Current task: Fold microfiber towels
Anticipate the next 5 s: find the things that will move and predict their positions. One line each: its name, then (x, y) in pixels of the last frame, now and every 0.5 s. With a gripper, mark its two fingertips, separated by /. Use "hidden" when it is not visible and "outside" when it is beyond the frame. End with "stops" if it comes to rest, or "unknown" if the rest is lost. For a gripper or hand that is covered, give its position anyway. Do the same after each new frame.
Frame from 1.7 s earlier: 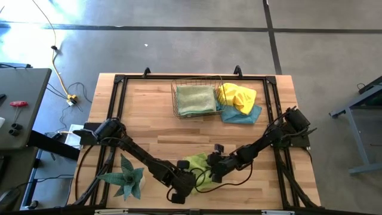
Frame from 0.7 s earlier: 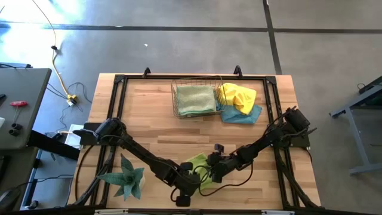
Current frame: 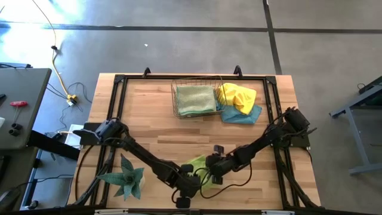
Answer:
lime green towel: (199, 173) (202, 173) (204, 173) (204, 173) (204, 174) (205, 173) (206, 172) (206, 171) stops
robot's left gripper: (193, 188)/(192, 192) (197, 185)/(196, 191) (189, 171)/(188, 175) (189, 172)/(188, 175) (190, 170)/(189, 174) (189, 174)/(188, 177) (196, 170)/(195, 173) (195, 168)/(194, 171) (194, 169)/(193, 172) (196, 167)/(195, 170) (197, 165)/(196, 169)
robot's right gripper: (208, 170)/(208, 164) (212, 172)/(213, 165) (211, 179)/(214, 175) (208, 181)/(212, 176) (205, 187)/(208, 183) (211, 185)/(214, 179) (219, 186)/(223, 185) (217, 173)/(222, 172) (226, 156)/(231, 155) (225, 183)/(230, 182) (215, 182)/(221, 182)

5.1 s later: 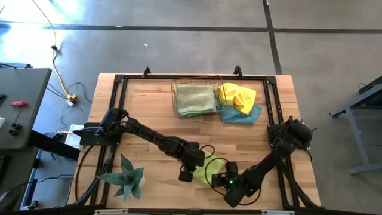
lime green towel: (207, 168) (206, 164) (206, 162) (206, 162) (205, 162) (204, 161) (203, 161) stops
robot's left gripper: (196, 166)/(195, 169) (191, 170)/(191, 174) (194, 170)/(193, 173) (203, 162)/(203, 165) (201, 177)/(200, 180) (191, 164)/(190, 167) (189, 162)/(188, 165) (188, 162)/(187, 165) (195, 165)/(194, 168) (193, 159)/(193, 162) (195, 160)/(194, 163)
robot's right gripper: (214, 179)/(219, 179) (212, 166)/(218, 165) (215, 163)/(220, 161) (216, 158)/(221, 156) (215, 151)/(221, 149) (203, 158)/(208, 154) (201, 167)/(205, 162) (213, 190)/(216, 184) (230, 176)/(234, 172) (216, 164)/(220, 165) (210, 165)/(216, 167)

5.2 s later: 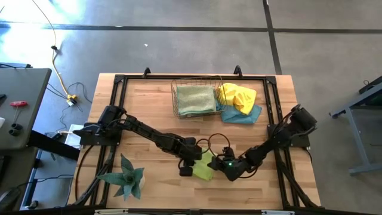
lime green towel: (202, 164) (202, 162) (202, 158) (199, 153) (192, 134) (188, 110) (189, 98) (191, 97) stops
robot's left gripper: (195, 160)/(195, 163) (196, 160)/(196, 164) (195, 164)/(195, 167) (191, 160)/(192, 163) (184, 144)/(185, 147) (172, 114)/(173, 117) (163, 106)/(164, 110) (161, 104)/(162, 107) (161, 102)/(162, 105) (161, 99)/(162, 102) (168, 97)/(170, 101)
robot's right gripper: (207, 164)/(213, 166) (209, 160)/(212, 161) (210, 155)/(211, 155) (208, 150)/(208, 150) (195, 131)/(195, 131) (191, 95)/(191, 95) (185, 85)/(185, 85) (202, 96)/(202, 96) (204, 97)/(206, 96) (219, 96)/(224, 93) (237, 108)/(242, 105)

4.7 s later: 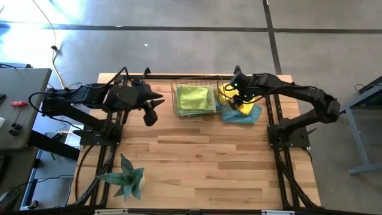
yellow towel: (238, 97) (237, 97) (237, 97) (236, 97) (235, 97) (232, 105) (229, 121) (227, 130) (227, 132) (228, 137) (221, 142)
robot's left gripper: (163, 97)/(165, 100) (170, 97)/(172, 101) (172, 95)/(174, 98) (173, 95)/(174, 98) (174, 96)/(175, 100) (194, 106)/(195, 111) (219, 107)/(220, 116) (222, 116)/(223, 125) (221, 124)/(221, 125) (216, 137)/(216, 137) (203, 144)/(203, 144)
robot's right gripper: (235, 101)/(240, 97) (238, 109)/(243, 105) (240, 103)/(245, 99) (241, 102)/(241, 101) (241, 90)/(241, 90) (233, 91)/(233, 91) (233, 119)/(233, 119) (233, 121)/(233, 121) (234, 123)/(234, 123) (236, 128)/(236, 128) (225, 142)/(225, 142)

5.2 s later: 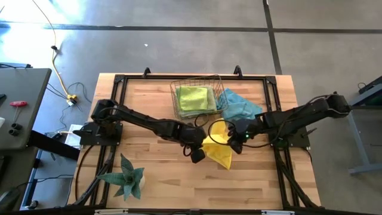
robot's left gripper: (202, 146)/(202, 146) (199, 145)/(199, 145) (198, 146)/(198, 146) (196, 142)/(196, 142) (196, 142)/(196, 142) (196, 142)/(196, 142) (196, 142)/(196, 142) (195, 143)/(195, 143) (187, 145)/(187, 145) (194, 148)/(194, 148) (196, 148)/(196, 148)
robot's right gripper: (226, 145)/(227, 143) (233, 149)/(235, 143) (231, 151)/(232, 145) (228, 150)/(230, 145) (229, 158)/(231, 152) (225, 154)/(227, 149) (224, 158)/(224, 155) (222, 157)/(222, 157) (225, 160)/(225, 160) (232, 152)/(232, 152) (234, 152)/(234, 151)

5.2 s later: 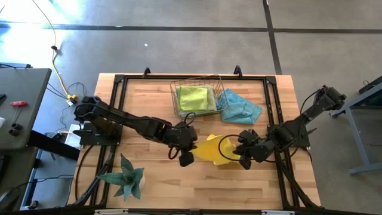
robot's right gripper: (233, 152)/(234, 150) (229, 156)/(230, 153) (228, 150)/(229, 147) (225, 152)/(226, 149) (224, 152)/(225, 149) (225, 154)/(226, 147) (222, 156)/(222, 148) (221, 160)/(221, 153) (226, 155)/(226, 155) (237, 147)/(237, 147) (241, 136)/(241, 136)

